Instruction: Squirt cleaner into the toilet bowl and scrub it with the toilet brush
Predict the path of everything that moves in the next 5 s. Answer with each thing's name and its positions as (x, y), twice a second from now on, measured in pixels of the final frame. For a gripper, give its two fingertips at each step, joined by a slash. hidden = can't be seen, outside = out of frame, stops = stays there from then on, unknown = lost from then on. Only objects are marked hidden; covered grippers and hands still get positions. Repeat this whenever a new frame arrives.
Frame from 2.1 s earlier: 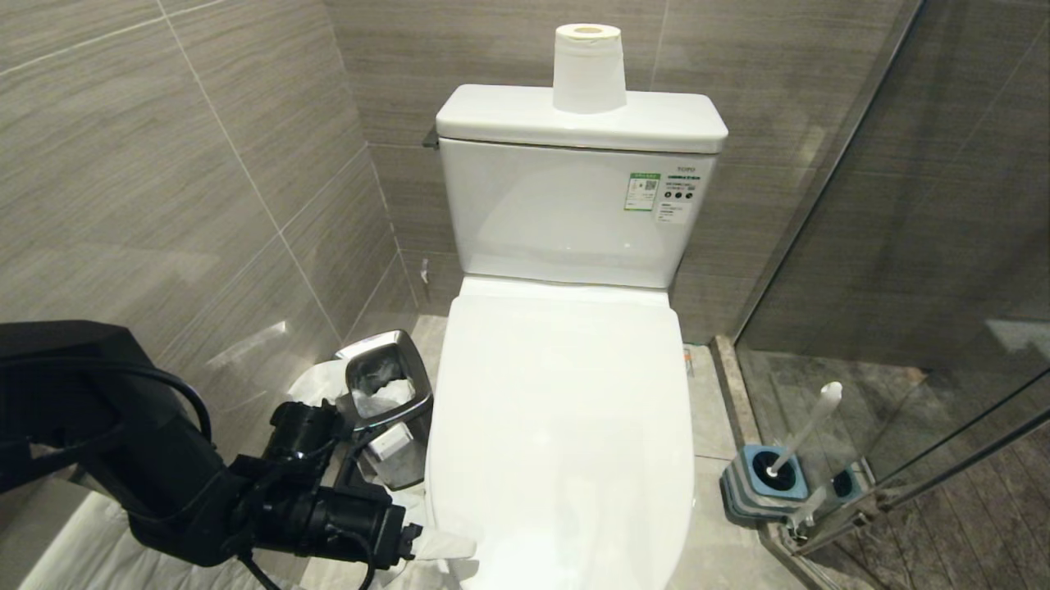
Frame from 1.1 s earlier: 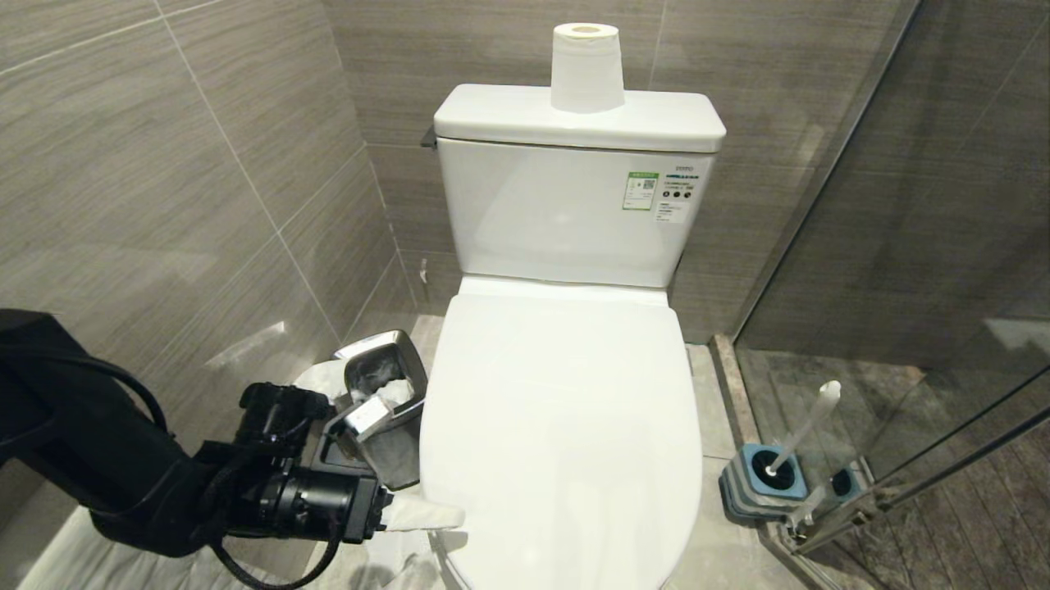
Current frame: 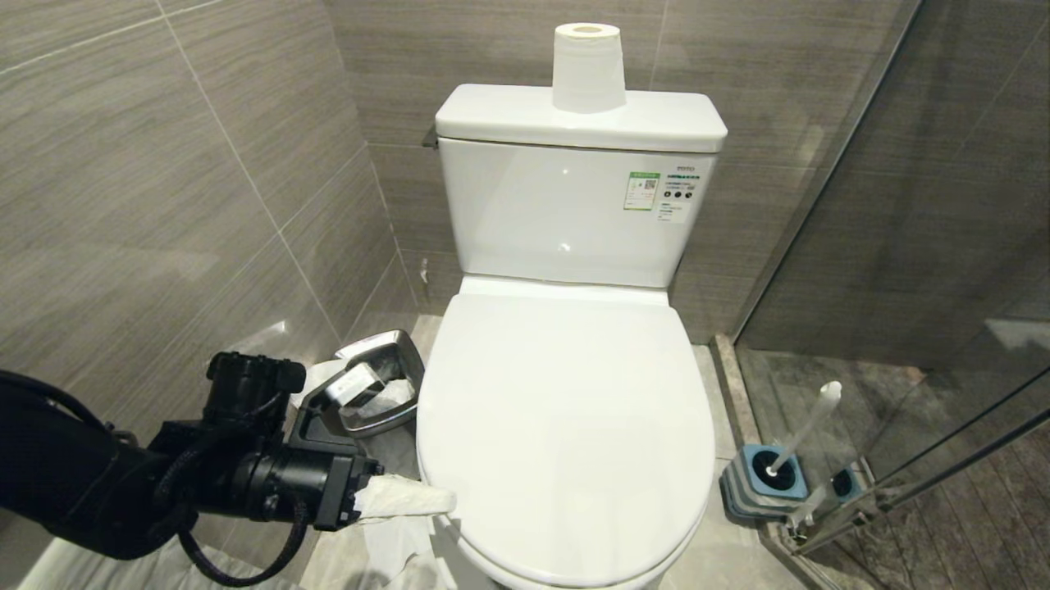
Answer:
white toilet lid and seat: (564, 438) (566, 425) (568, 411) (568, 407) (569, 397) (571, 361) (575, 309) (576, 248) (576, 199) (577, 181) (577, 164)
robot's left gripper: (459, 495)/(459, 505) (465, 466)/(465, 470) (470, 447)/(468, 453) (471, 444)/(468, 452) (475, 436)/(468, 448) (480, 390)/(471, 395) (490, 323)/(480, 314) (499, 241)/(490, 234) (496, 147)/(508, 139) (497, 115)/(545, 114) (511, 120)/(566, 133)

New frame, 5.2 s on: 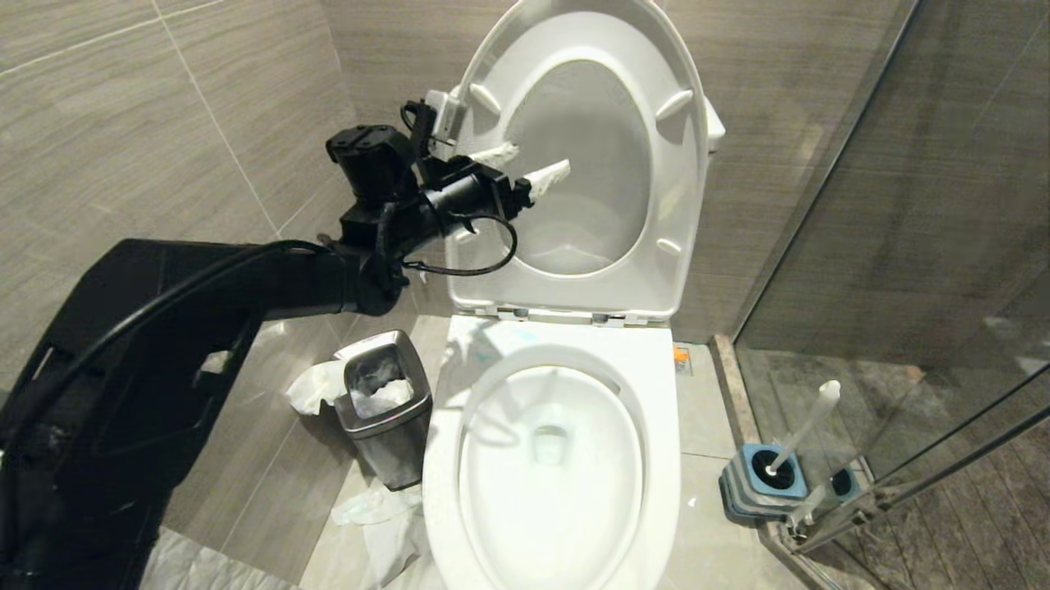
robot's left gripper: (516, 142)/(569, 159) (519, 173)/(570, 194) (520, 194)/(569, 215) (492, 85)/(546, 72) (436, 39)/outside (401, 71)/outside (430, 76)/outside (445, 55)/outside (361, 31)/outside (274, 21)/outside (265, 34)/outside

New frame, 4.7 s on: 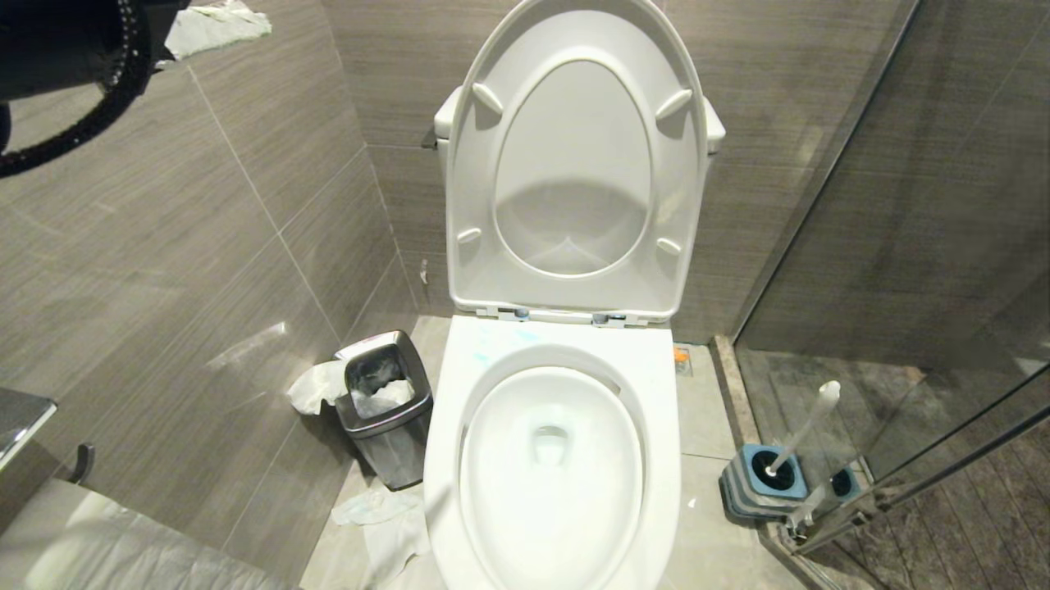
robot's left gripper: (263, 18)/outside (275, 60)/(369, 5) (243, 162)/(351, 157) (141, 217)/(268, 226) (130, 209)/(216, 214) (127, 191)/(131, 191) (70, 123)/(73, 123) outside outside outside outside

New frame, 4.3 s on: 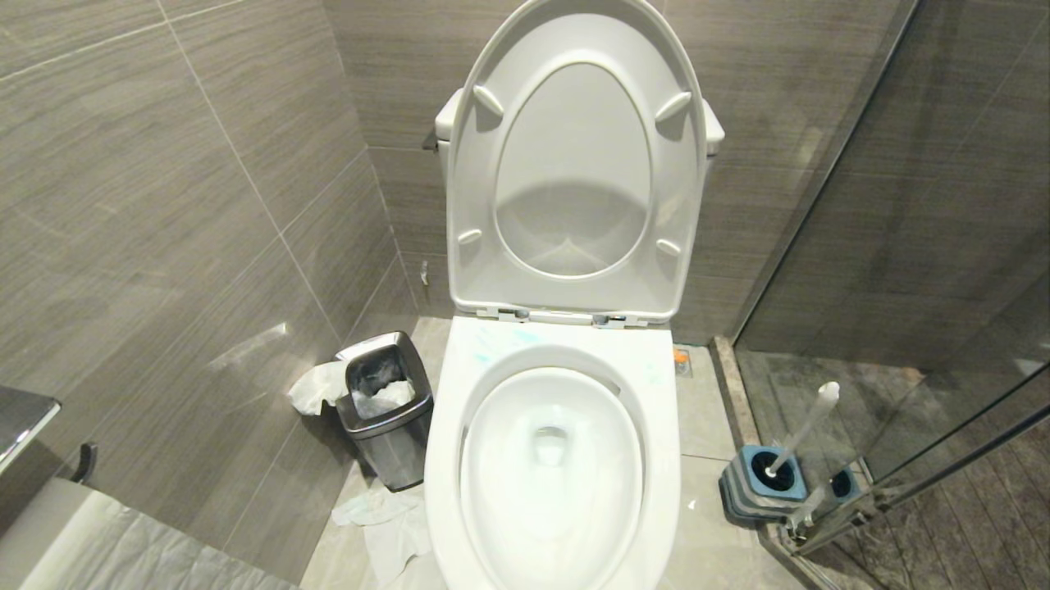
white toilet lid and seat: (577, 157) (577, 157) (577, 157) (577, 157) (577, 157) (577, 157) (577, 157) (577, 157) (581, 135) (588, 95) (601, 37)

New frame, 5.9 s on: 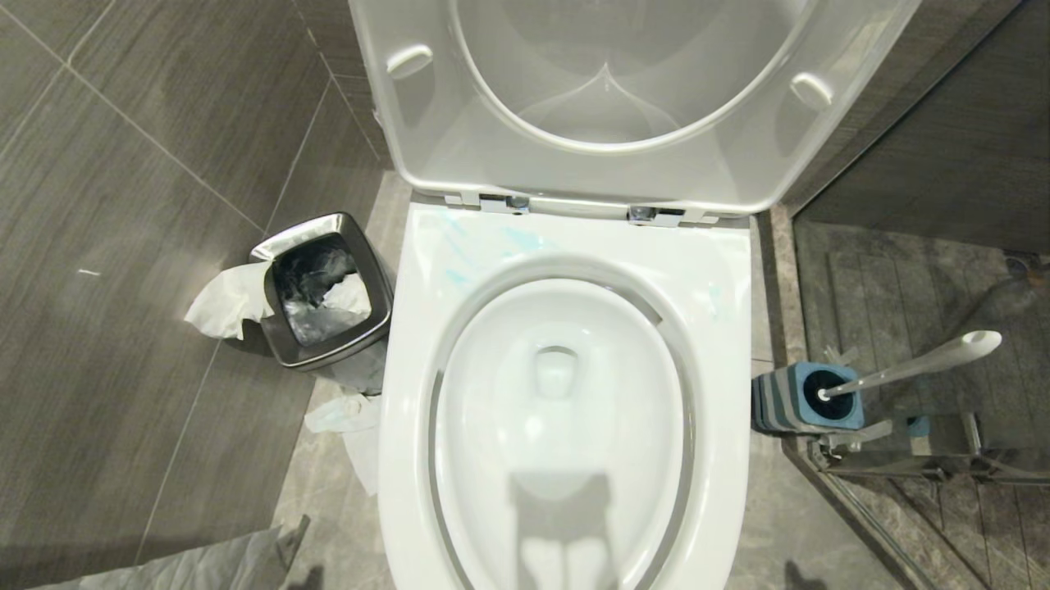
white toilet lid and seat: (630, 0) (651, 0) (672, 0) stops
robot's right gripper: outside outside outside outside outside (1024, 497)/(1026, 498) (901, 338)/(902, 339) (849, 303)/(850, 303) (836, 304)/(837, 305) (840, 325)/(841, 325) (792, 332)/(823, 333)

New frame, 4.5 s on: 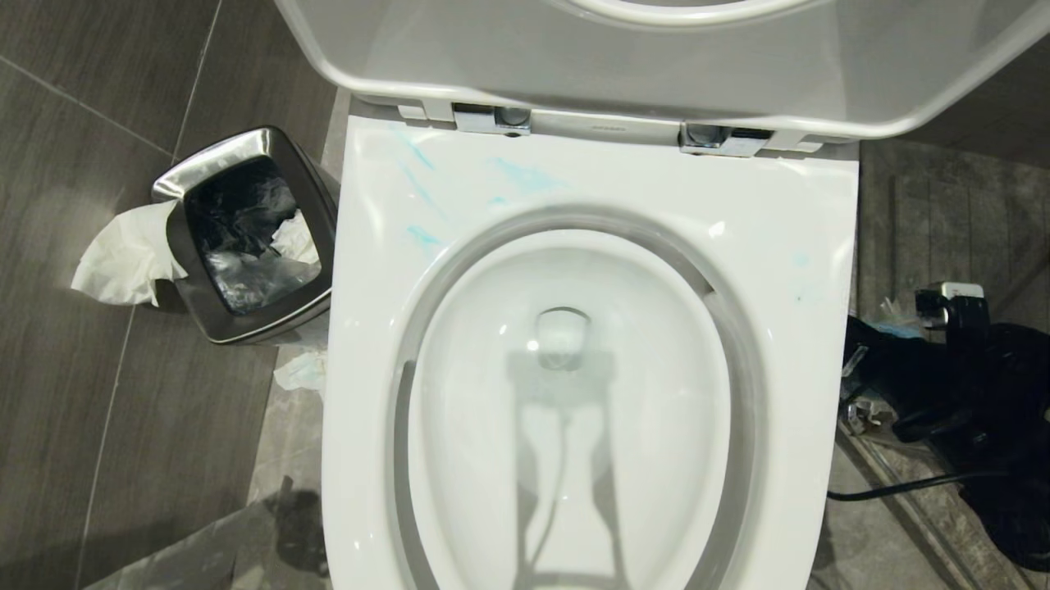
robot's right gripper: (841, 323)/(842, 324) (796, 331)/(825, 332) (754, 321)/(805, 320) (731, 291)/(788, 291) (716, 270)/(774, 271) (709, 253)/(767, 254) (698, 241)/(757, 238) (690, 238)/(751, 231) (702, 231)/(765, 222) (706, 218)/(770, 210) (702, 212)/(766, 203)

